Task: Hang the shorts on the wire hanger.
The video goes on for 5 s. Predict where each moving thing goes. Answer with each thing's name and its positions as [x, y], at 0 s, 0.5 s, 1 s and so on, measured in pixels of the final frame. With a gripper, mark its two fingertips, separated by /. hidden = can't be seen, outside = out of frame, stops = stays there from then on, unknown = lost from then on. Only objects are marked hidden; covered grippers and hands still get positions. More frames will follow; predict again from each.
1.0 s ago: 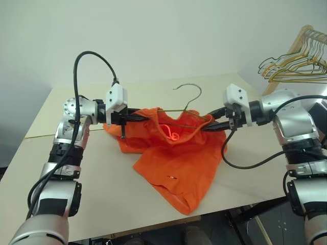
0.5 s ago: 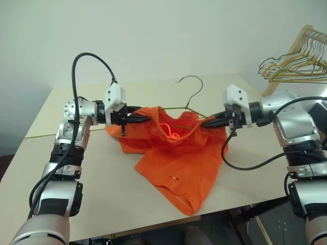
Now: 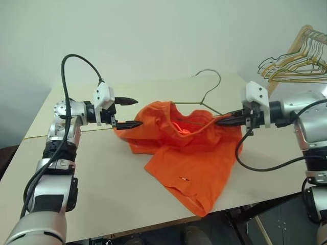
orange shorts: [187, 151] [216, 144] [262, 141] [296, 145] [299, 147] [301, 149] stops
green wire hanger: [197, 106] [239, 93] [314, 99] hidden hidden hidden hidden hidden hidden hidden hidden
left gripper: [138, 102]/[143, 123] [152, 89]/[160, 113] [164, 89]/[178, 112] [177, 94]/[192, 117] [179, 101]/[193, 125] [180, 107]/[193, 133] [182, 113]/[194, 141] [187, 119]/[196, 149] [192, 121]/[201, 152] [186, 118]/[196, 148] [179, 114]/[191, 143]
right gripper: [215, 119]/[214, 123] [250, 114]/[249, 117] [311, 123]/[310, 126] outside outside outside outside outside outside outside outside

